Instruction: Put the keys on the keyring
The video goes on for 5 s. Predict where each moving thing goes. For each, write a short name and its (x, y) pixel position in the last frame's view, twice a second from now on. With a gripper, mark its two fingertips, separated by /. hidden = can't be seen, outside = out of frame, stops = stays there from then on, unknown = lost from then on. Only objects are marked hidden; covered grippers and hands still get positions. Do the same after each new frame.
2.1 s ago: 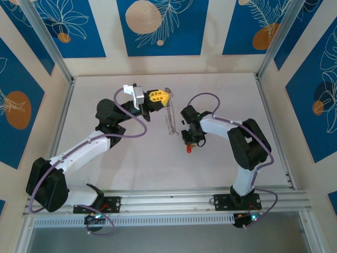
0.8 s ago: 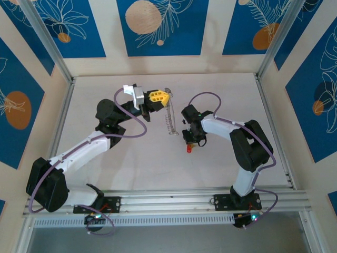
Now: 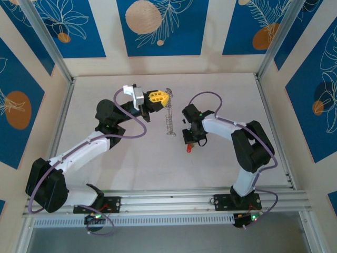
large metal keyring: (170, 112) (169, 110) (170, 109) (172, 108) (176, 107) (177, 107) stops
key with red tag: (190, 147) (189, 113) (189, 105) (188, 97) (183, 97) (180, 97) (180, 97) (180, 97) (181, 96) (185, 96) (187, 96)
robot's left gripper: (168, 96)/(168, 96) (168, 94)/(168, 94) (169, 94)/(169, 94) (172, 93)/(172, 94) (175, 92)/(175, 93) (177, 93)/(177, 93) (177, 93)/(177, 93) stops
robot's right gripper: (190, 140)/(190, 140) (192, 108)/(192, 108) (192, 92)/(192, 92) (189, 90)/(189, 90) (185, 90)/(185, 90) (183, 91)/(183, 90) (182, 91)/(182, 91) (182, 90)/(182, 90) (183, 88)/(183, 88) (186, 89)/(186, 89) (189, 88)/(189, 88)

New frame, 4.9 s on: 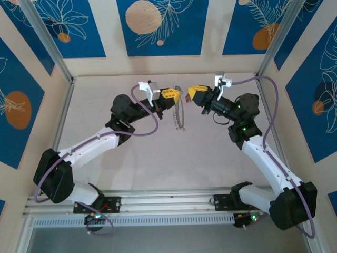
key with red tag: (188, 96) (185, 96) (183, 95) (183, 97) (184, 98) (183, 99) (182, 100) stops
robot's right gripper: (190, 88)/(190, 88) (185, 89)/(185, 89) (184, 87)/(184, 87) (185, 89)/(185, 89) (186, 90)/(186, 90) (189, 93)/(191, 90) (196, 91)/(198, 88) (193, 91)/(195, 89) (188, 93)/(189, 91) (186, 93)/(186, 93) (184, 95)/(184, 95)

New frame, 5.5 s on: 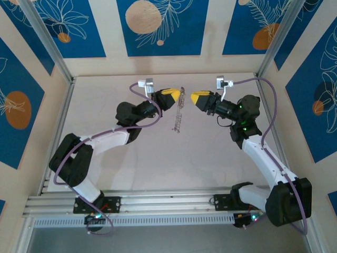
large metal keyring: (180, 110) (179, 109) (179, 110) (179, 109) (178, 109) (178, 107) (178, 105) (177, 103) (175, 104) (173, 104) (171, 104)
key with red tag: (181, 102) (182, 100) (181, 100) (181, 101) (181, 100) (181, 98) (182, 94) (182, 91) (179, 93) (176, 95) (174, 96)
robot's left gripper: (178, 91)/(178, 91) (178, 91)/(178, 91) (178, 91)/(178, 91) (178, 90)/(178, 90) (178, 90)/(178, 90) (173, 84)/(174, 86) (167, 74)/(168, 78) (168, 78)/(169, 85) (170, 81)/(170, 87) (170, 83)/(170, 87) (171, 84)/(170, 88)
robot's right gripper: (191, 95)/(192, 94) (185, 93)/(186, 91) (182, 90)/(182, 90) (182, 91)/(182, 90) (182, 91)/(182, 91) (184, 92)/(184, 92) (188, 85)/(188, 85) (181, 83)/(181, 83) (175, 86)/(175, 86) stops

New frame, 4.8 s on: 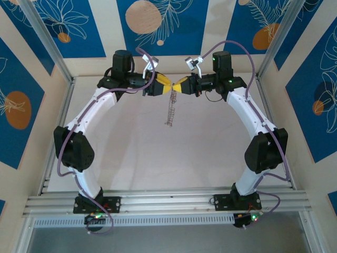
large metal keyring: (172, 105) (170, 103) (169, 101) (173, 103) (170, 97) stops
key with red tag: (174, 96) (174, 95) (173, 94) (172, 94) (173, 88) (174, 89) (175, 88) (175, 88) (175, 90) (176, 90) (176, 87)
robot's left gripper: (170, 84)/(170, 88) (171, 84)/(171, 87) (172, 86)/(172, 86) (172, 87)/(172, 87) (170, 79)/(170, 79) (172, 79)/(172, 79) stops
robot's right gripper: (173, 87)/(173, 87) (173, 87)/(173, 87) (173, 87)/(173, 87) (182, 89)/(182, 87) (184, 85)/(185, 84) (179, 85)/(180, 83) (180, 84)/(181, 81) (178, 81)/(179, 80) (178, 85)/(178, 85) (178, 90)/(181, 87) (174, 90)/(179, 86)

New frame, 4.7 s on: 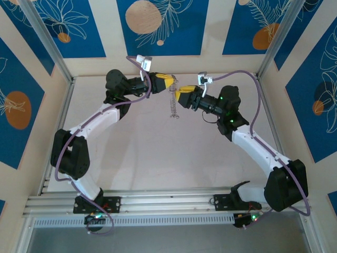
robot's left gripper: (173, 80)/(173, 80) (173, 80)/(173, 80) (174, 80)/(174, 80) (174, 80)/(174, 80) (174, 80)/(174, 80) (173, 79)/(173, 79) (172, 74)/(172, 74) (174, 74)/(174, 74) (174, 74)/(174, 74) (174, 74)/(174, 74) (164, 73)/(166, 78)
robot's right gripper: (175, 92)/(180, 89) (173, 88)/(178, 84) (173, 88)/(174, 87) (173, 92)/(173, 92) (169, 99)/(170, 97) (190, 91)/(193, 88) (187, 74)/(188, 72) (179, 74)/(180, 72) (177, 74)/(177, 73) (177, 74)/(177, 74) (179, 79)/(179, 79)

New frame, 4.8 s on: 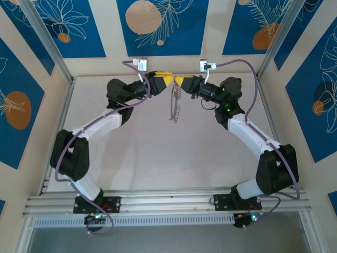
robot's left gripper: (172, 74)/(171, 77) (157, 73)/(166, 82) (141, 73)/(157, 81) (139, 64)/(156, 72) (143, 67)/(159, 74) (143, 68)/(158, 73) (149, 67)/(161, 73) (150, 73)/(160, 77) (157, 78)/(161, 81) (164, 79)/(166, 81) (166, 78)/(167, 80)
robot's right gripper: (177, 78)/(177, 77) (180, 80)/(181, 80) (180, 76)/(180, 76) (178, 76)/(178, 76) (179, 77)/(179, 77) (179, 78)/(179, 78) (182, 73)/(182, 73) (181, 81)/(181, 81) (180, 82)/(180, 82) (177, 83)/(177, 83) (174, 82)/(174, 82)

